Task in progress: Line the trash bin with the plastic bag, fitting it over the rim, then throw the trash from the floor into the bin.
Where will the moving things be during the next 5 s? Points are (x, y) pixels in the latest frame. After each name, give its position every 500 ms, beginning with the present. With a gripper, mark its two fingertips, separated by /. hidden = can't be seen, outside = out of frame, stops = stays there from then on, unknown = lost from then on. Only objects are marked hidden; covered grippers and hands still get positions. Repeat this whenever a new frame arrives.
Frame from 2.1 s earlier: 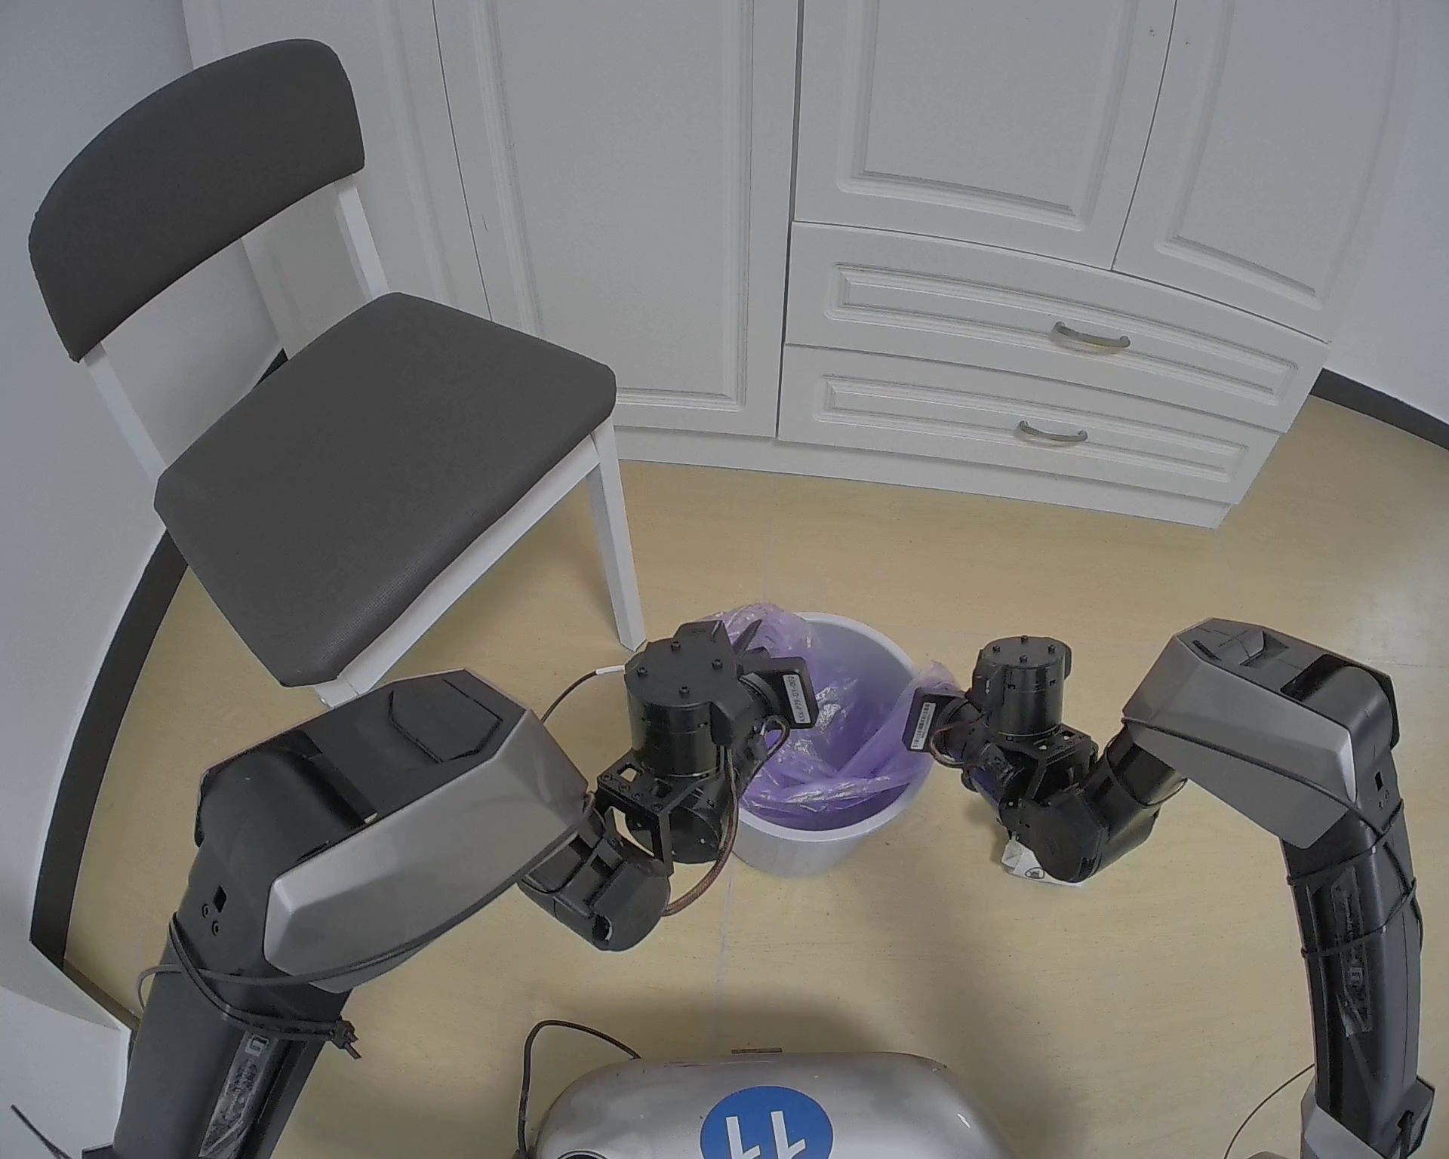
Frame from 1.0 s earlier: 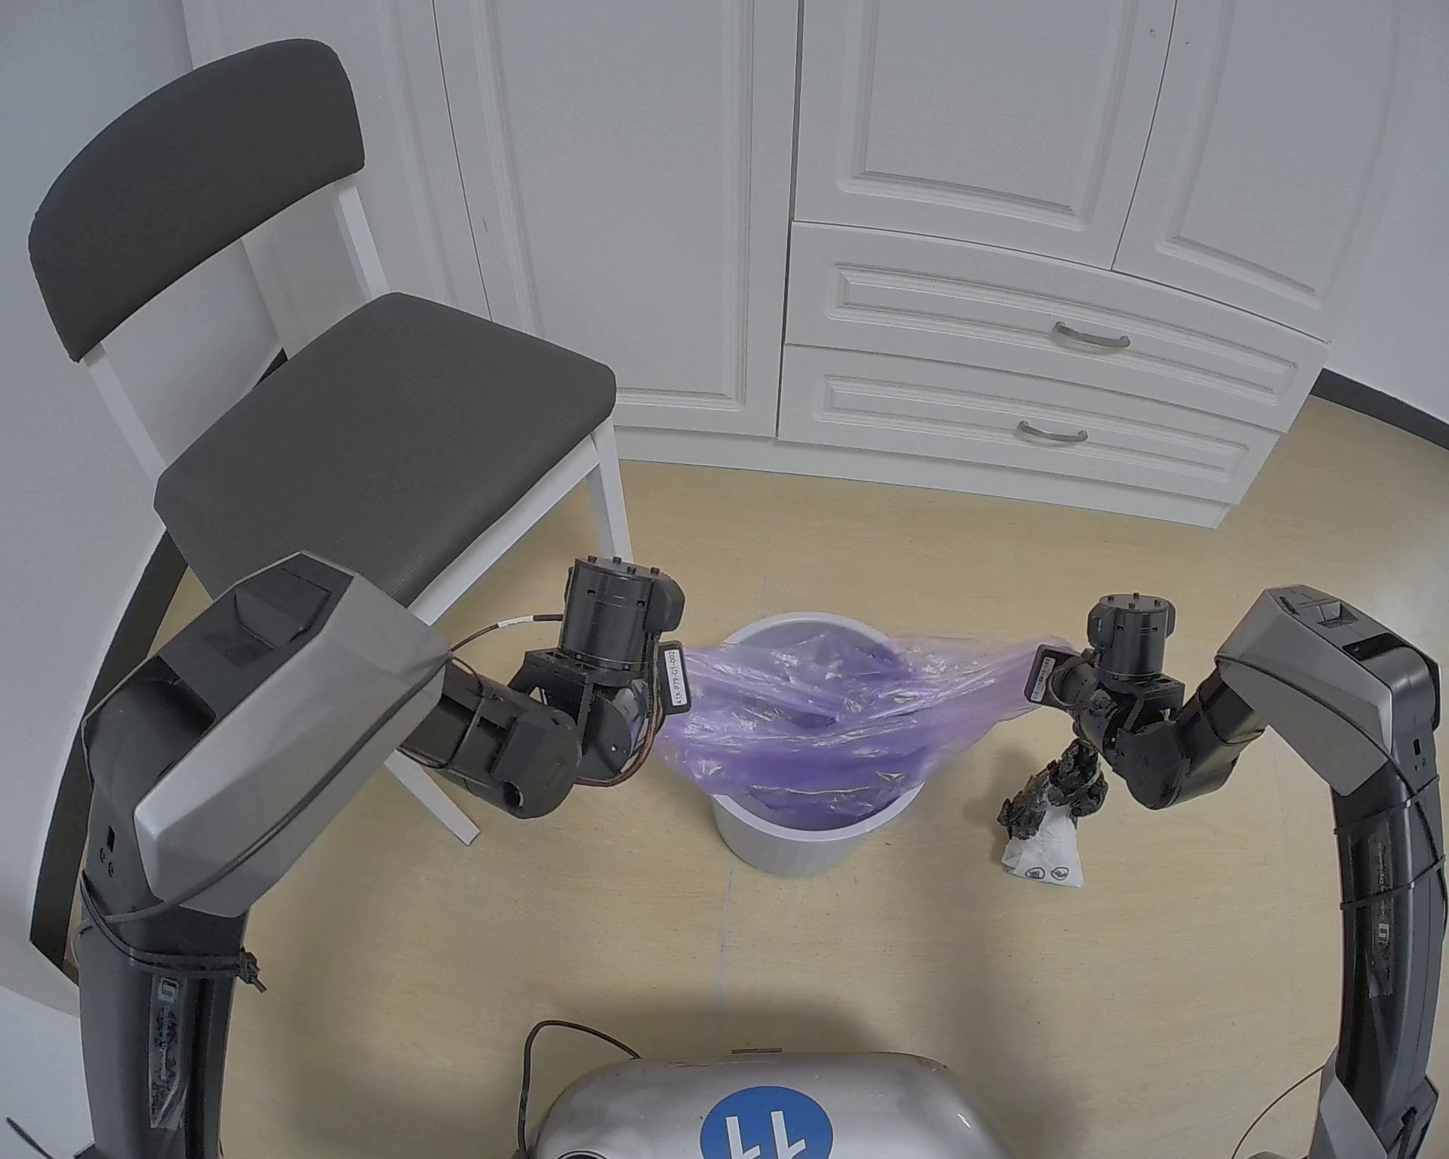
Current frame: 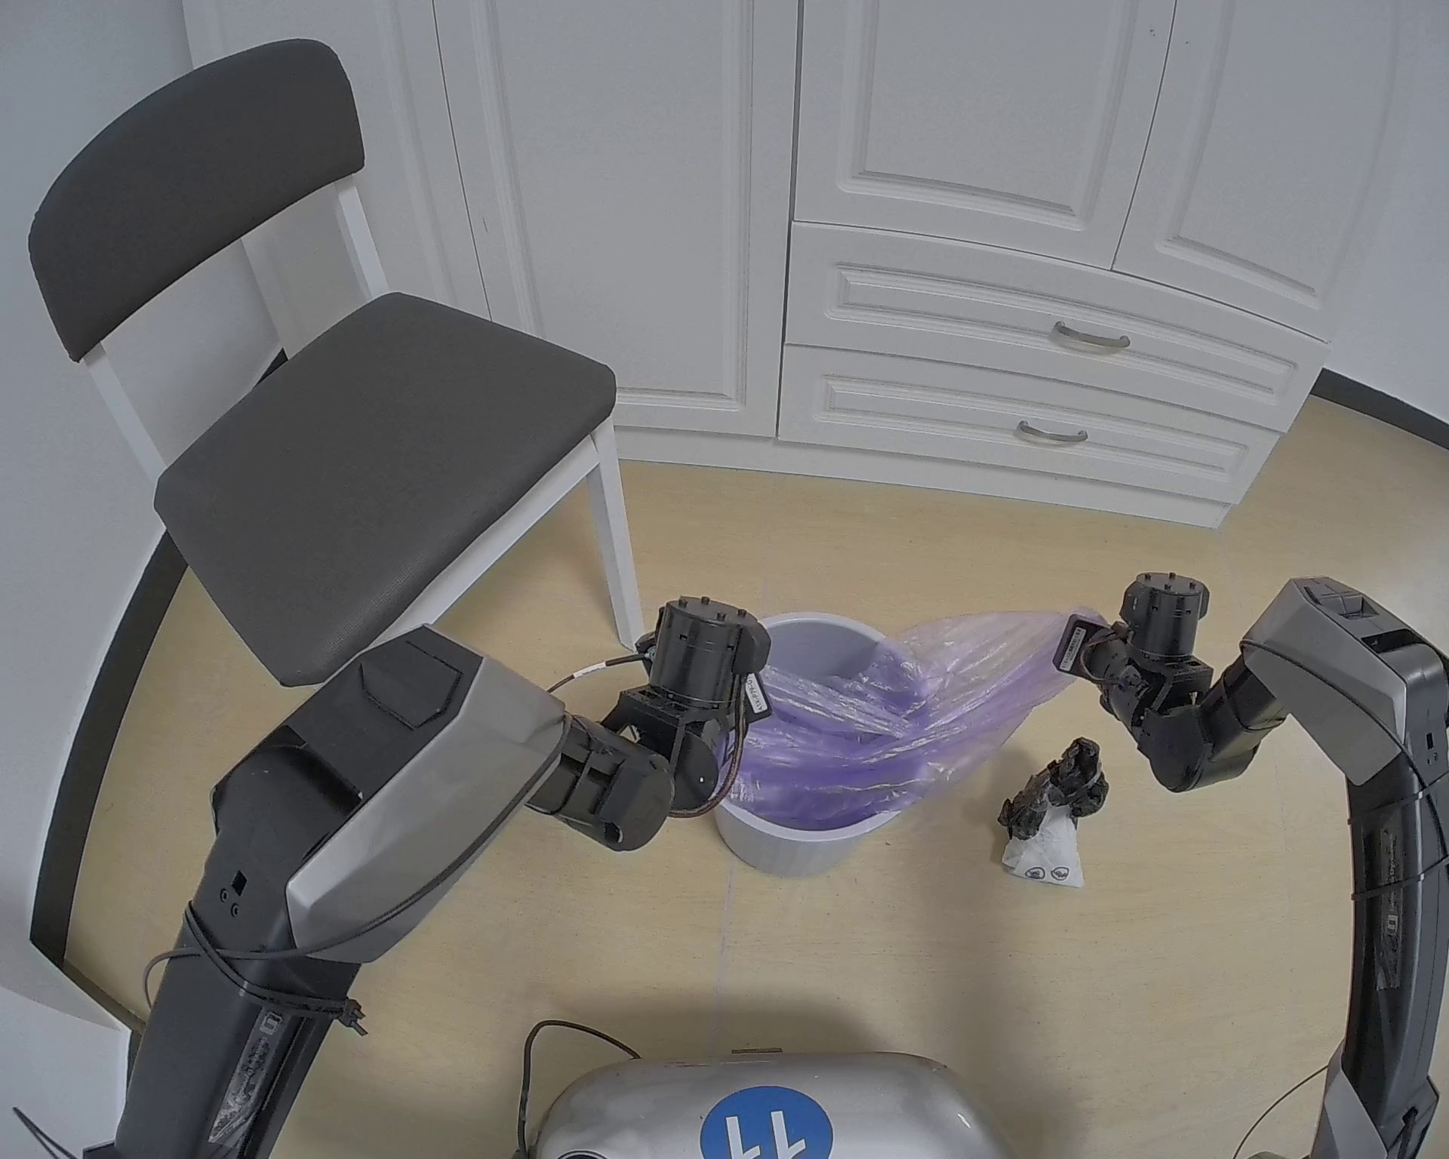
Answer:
purple plastic bag: (865, 720) (851, 718) (854, 724) (871, 715) (867, 718) (854, 734) (852, 755) (856, 779) (851, 785) (824, 774) (804, 763)
robot's left gripper: (704, 676)/(709, 674) (711, 616)/(716, 613) (765, 668)/(770, 666) (771, 695)/(776, 693) (729, 718)/(734, 717) (618, 712)/(624, 711) (599, 759)/(605, 759) (589, 776)/(596, 776) (589, 794)/(595, 795) (595, 788)/(601, 789) (582, 752)/(588, 753)
robot's right gripper: (1084, 625)/(1088, 627) (1022, 596)/(1025, 598) (960, 616)/(963, 618) (1039, 558)/(1042, 561) (1015, 591)/(1019, 593) (1058, 710)/(1062, 710) (1098, 777)/(1102, 775) (1108, 811)/(1112, 808) (1103, 809)/(1107, 807) (1012, 733)/(1016, 733) (959, 689)/(963, 690)

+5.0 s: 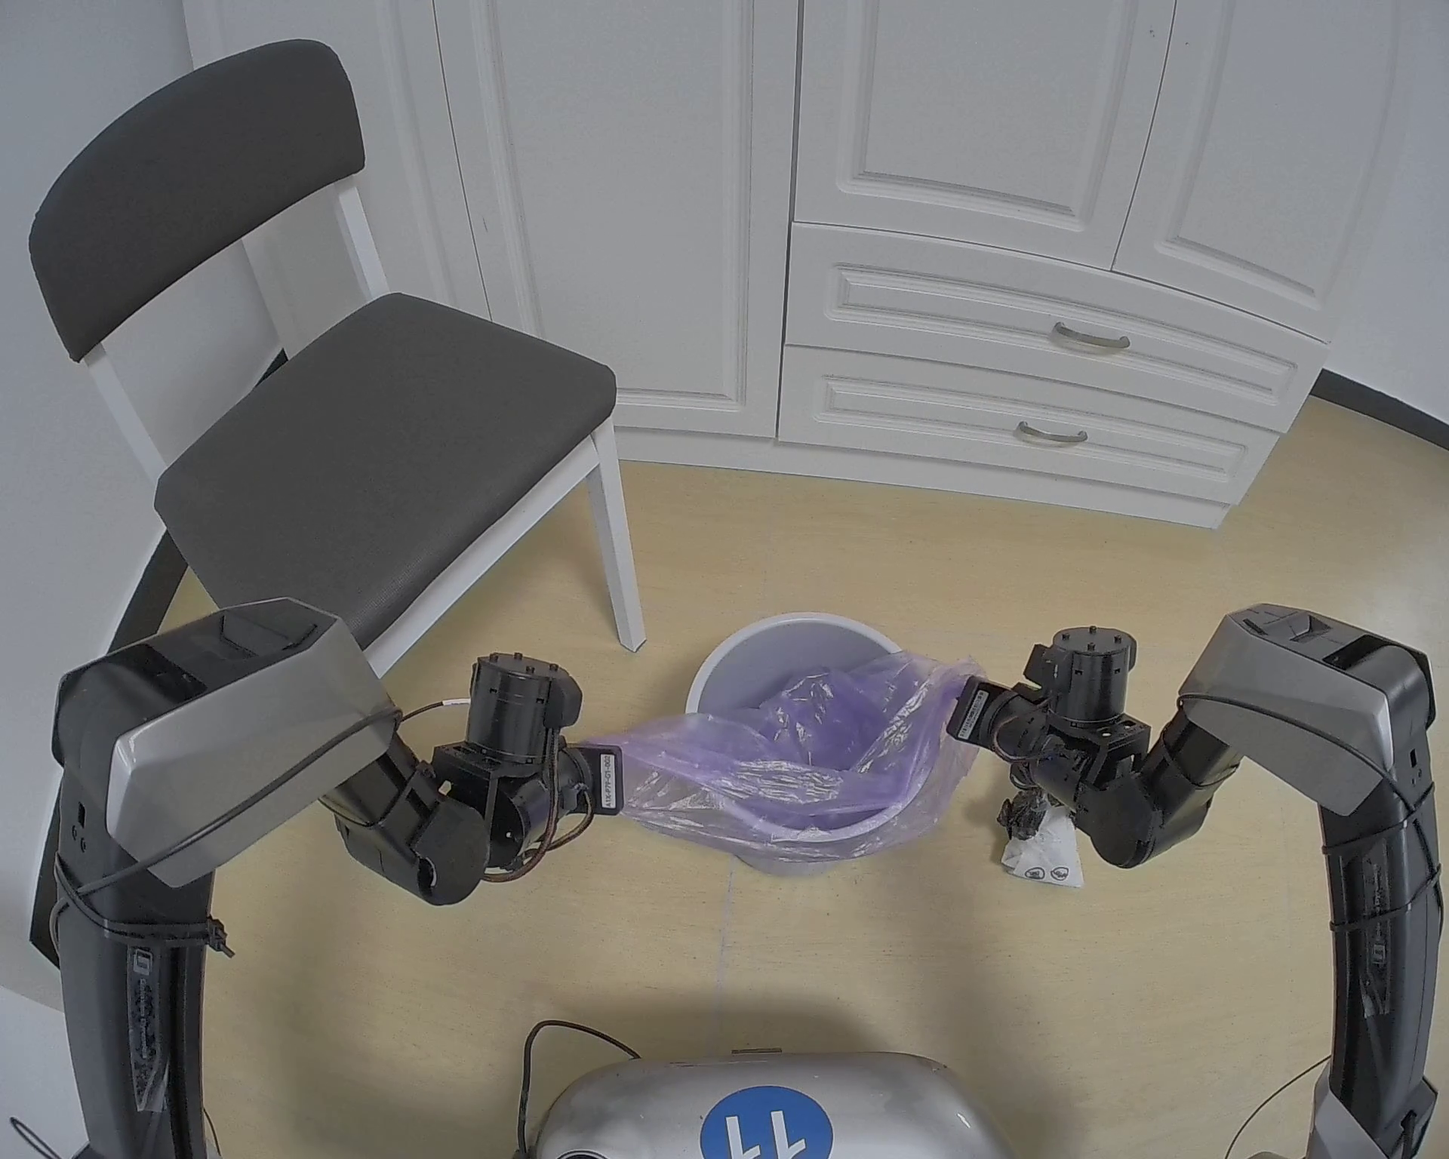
robot's left gripper: (582, 752)/(588, 753) (575, 749)/(581, 749) (571, 753)/(576, 753) (573, 754)/(579, 754) (572, 740)/(577, 739) (555, 727)/(560, 726) (562, 723)/(567, 722) (573, 724)/(578, 724) (597, 753)/(602, 753) (556, 770)/(654, 767) (557, 766)/(653, 805)
robot's right gripper: (959, 689)/(963, 690) (974, 696)/(978, 697) (954, 721)/(1026, 731) (988, 790)/(1058, 751) (1017, 750)/(1059, 760) (1022, 750)/(1063, 762) (1069, 710)/(1106, 722) (1032, 656)/(1091, 663) (902, 719)/(1001, 674) (864, 788)/(962, 733) (852, 821)/(950, 756)

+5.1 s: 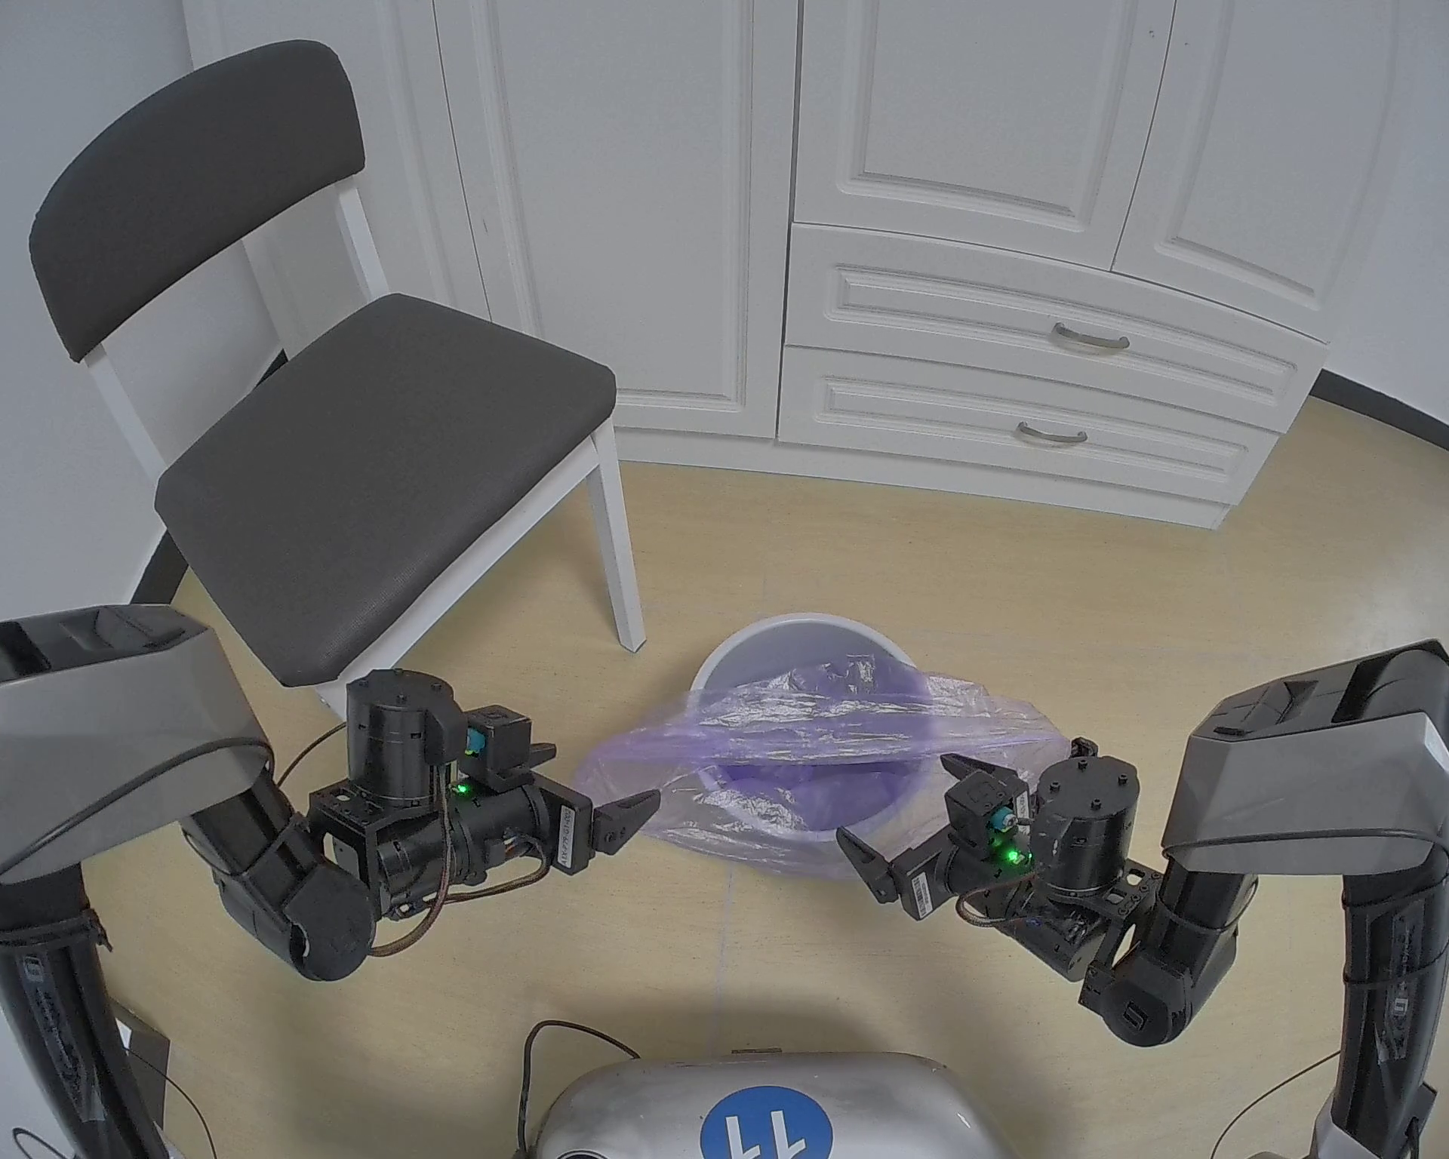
purple plastic bag: (817, 767) (817, 767) (817, 767) (817, 767) (817, 767) (811, 762) (801, 753) (795, 746) (796, 742) (802, 729) (808, 716)
robot's left gripper: (553, 751)/(653, 794) (492, 626)/(618, 661) (367, 509)/(495, 534) (221, 417)/(336, 420) (209, 413)/(325, 415) (214, 414)/(329, 417) (217, 416)/(332, 420) stops
robot's right gripper: (847, 831)/(945, 762) (821, 835)/(917, 746) (844, 844)/(903, 731) (830, 811)/(883, 704) (834, 795)/(887, 700) (844, 740)/(847, 735) (807, 661)/(810, 656) (798, 633)/(802, 629) (803, 624)/(806, 621) (810, 571)/(814, 568) (829, 558)/(833, 556)

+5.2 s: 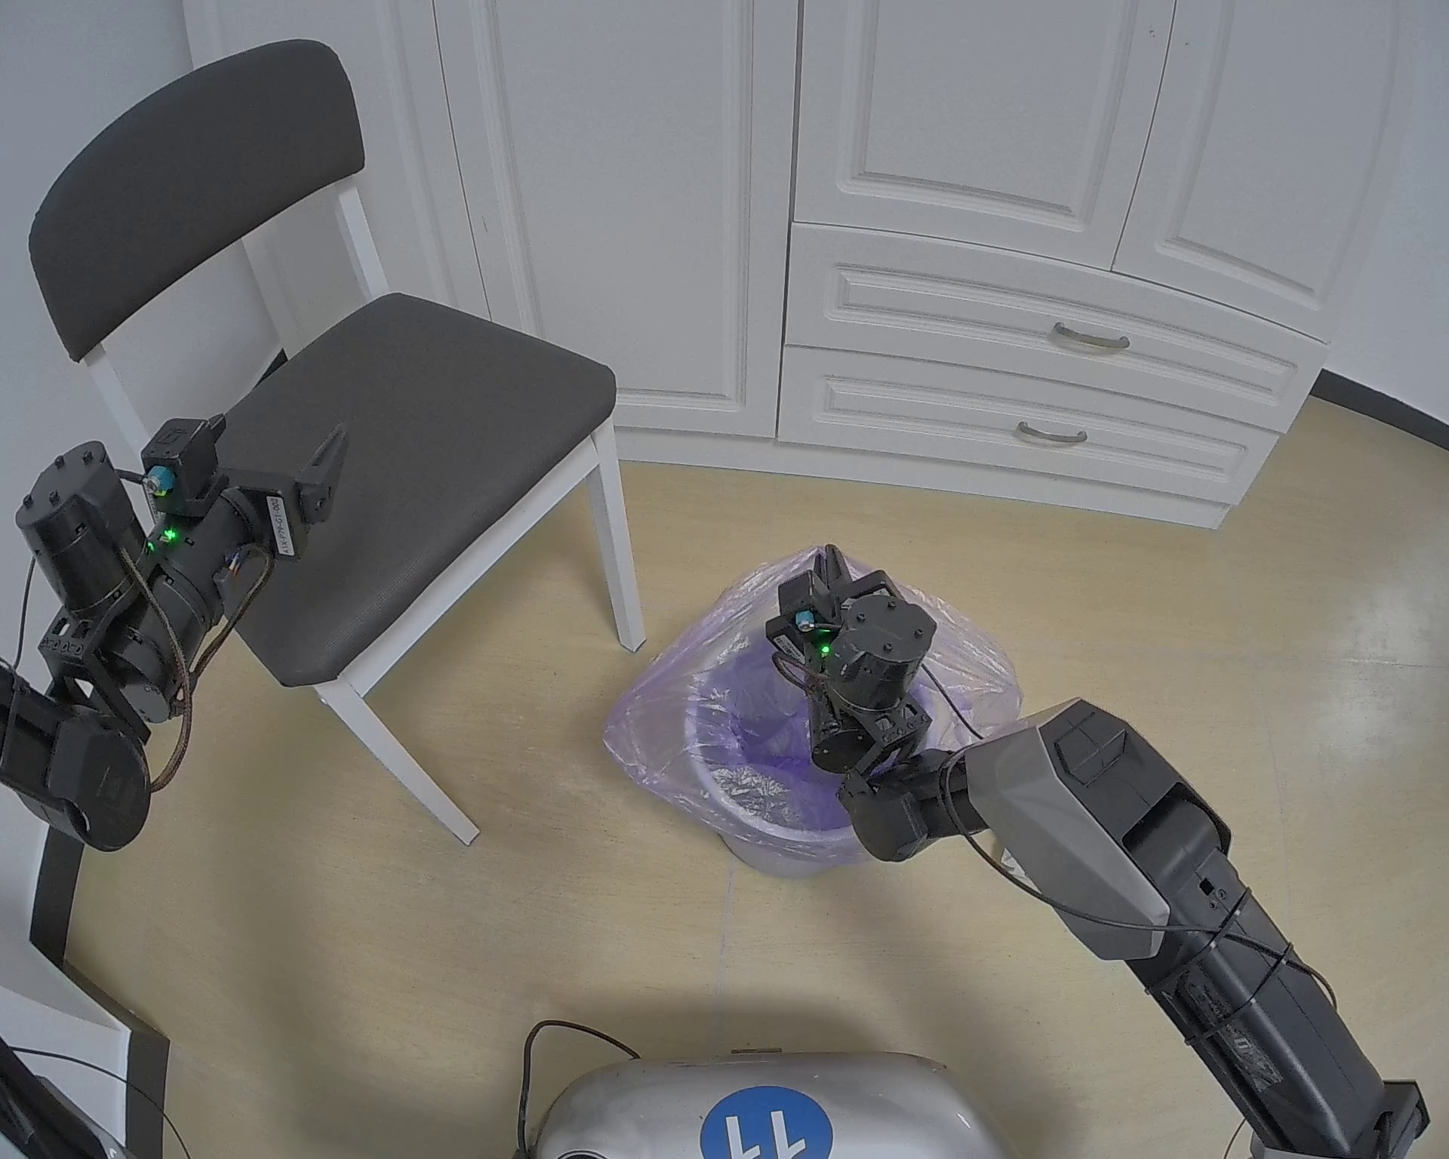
purple plastic bag: (811, 711) (799, 713) (790, 715) (792, 715) (794, 715) (795, 715) (796, 716) (799, 718) (806, 745) (801, 757) (799, 755)
robot's left gripper: (221, 424)/(337, 432) (226, 429)/(342, 441) (258, 449)/(378, 469) (394, 531)/(522, 574) (554, 699)/(684, 714) (619, 677)/(740, 678) (606, 691)/(720, 698) (587, 616)/(708, 635) (593, 675)/(707, 703) (576, 693)/(684, 711) (586, 717)/(691, 733)
robot's right gripper: (826, 552)/(831, 550) (768, 521)/(870, 485) (783, 608)/(877, 550) (889, 737)/(996, 680) (950, 670)/(1060, 654) (924, 699)/(1025, 692) (899, 722)/(998, 716) (900, 705)/(1004, 698) (898, 710)/(1002, 701) (911, 707)/(1009, 704) (897, 672)/(990, 682)

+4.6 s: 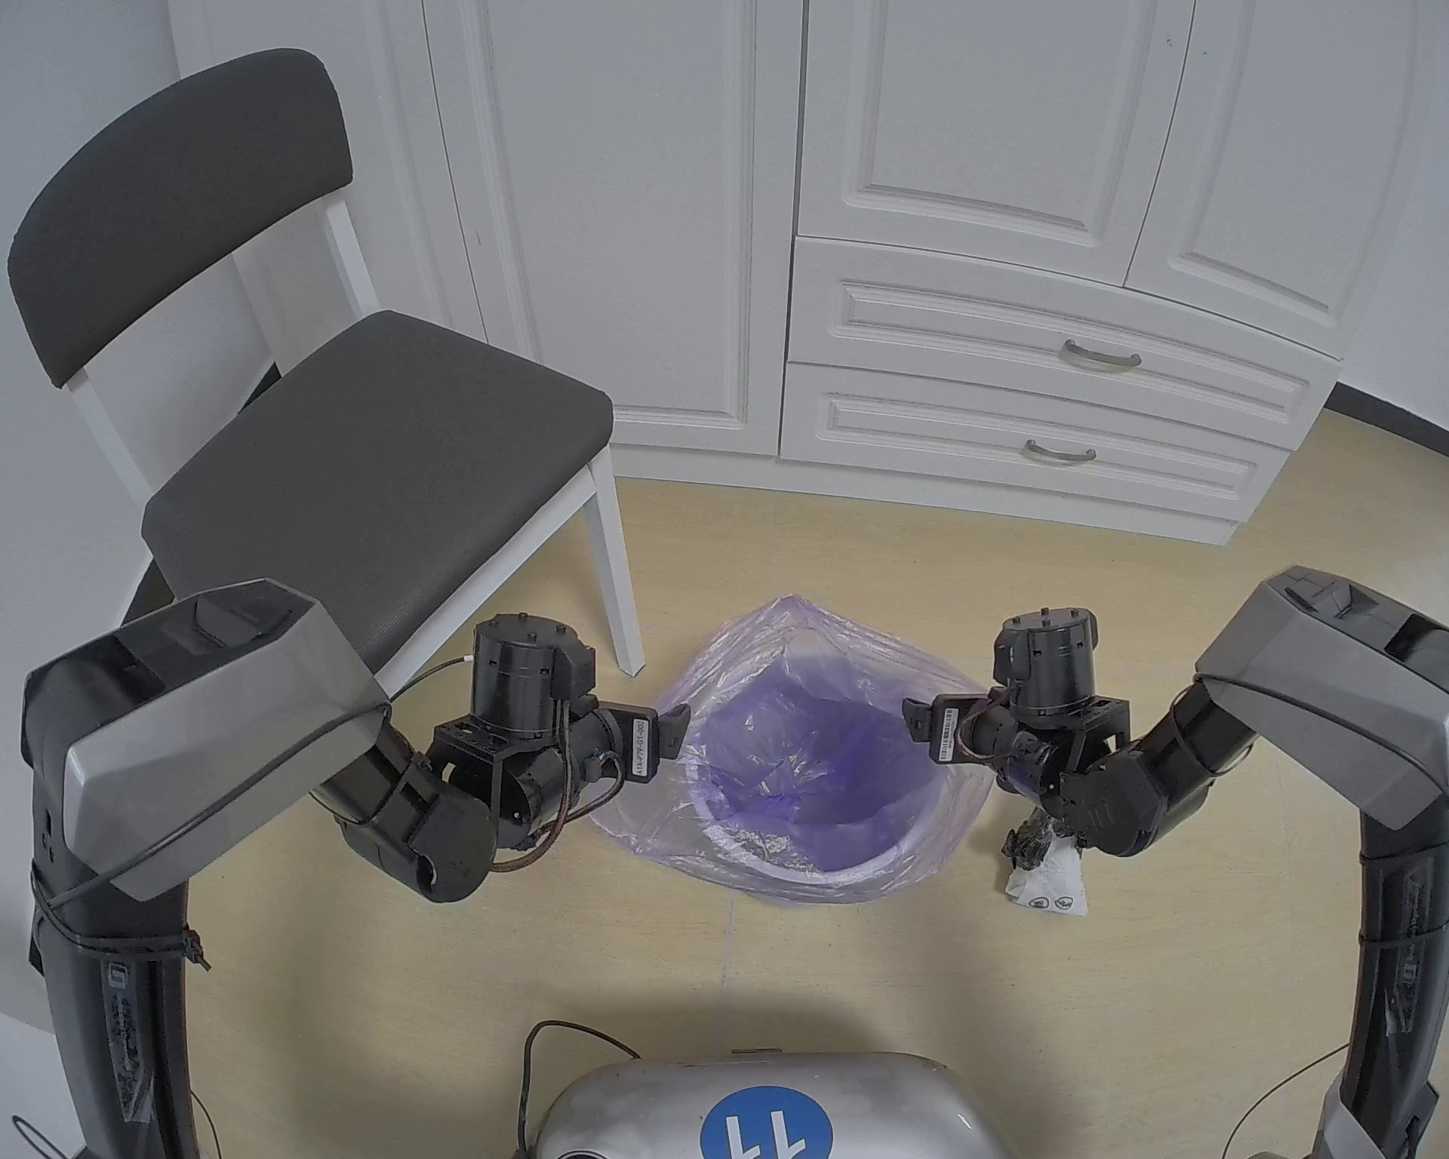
robot's left gripper: (575, 694)/(682, 709) (587, 715)/(692, 729) (574, 697)/(674, 698) (562, 668)/(658, 657) (566, 677)/(665, 669) (587, 727)/(689, 744) (577, 736)/(679, 753) (581, 720)/(682, 734) (581, 711)/(681, 723) (574, 717)/(670, 726) (552, 684)/(642, 665)
robot's right gripper: (912, 704)/(1009, 703) (893, 667)/(985, 679) (902, 636)/(989, 656) (909, 619)/(989, 648) (916, 634)/(1003, 657) (939, 709)/(1034, 712) (925, 753)/(1021, 743) (910, 685)/(1000, 696) (910, 621)/(993, 650) (891, 644)/(975, 672) (893, 634)/(975, 663)

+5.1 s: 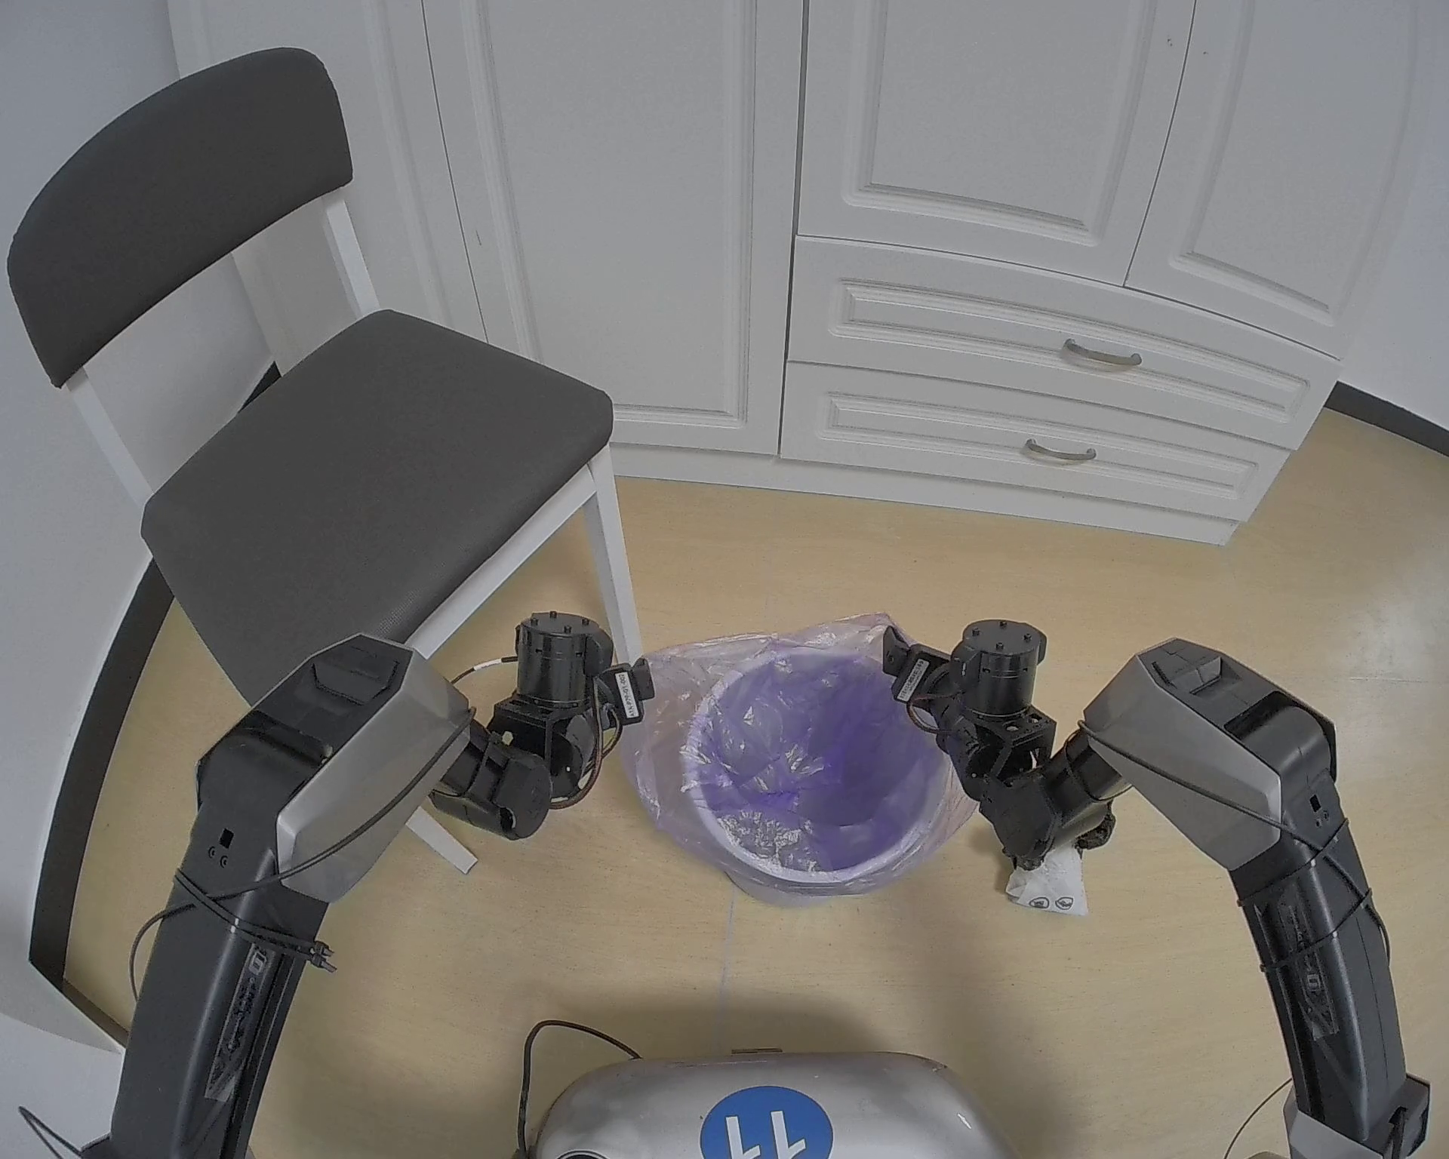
purple plastic bag: (799, 756) (802, 763) (806, 766) (807, 769) (800, 778) stops
robot's left gripper: (551, 684)/(640, 664) (553, 707)/(642, 690) (550, 717)/(640, 704) (547, 743)/(641, 741) (551, 759)/(643, 759) (544, 780)/(634, 780) (540, 780)/(629, 774) (529, 808)/(621, 829) (582, 815)/(672, 856) (590, 818)/(683, 854) (569, 767)/(663, 784)
robot's right gripper: (896, 632)/(977, 662) (903, 645)/(985, 672) (936, 645)/(1026, 665) (985, 744)/(1066, 750) (960, 765)/(1037, 782) (962, 782)/(1041, 801) (961, 791)/(1040, 813) (971, 769)/(1055, 786) (999, 743)/(1086, 751) stops

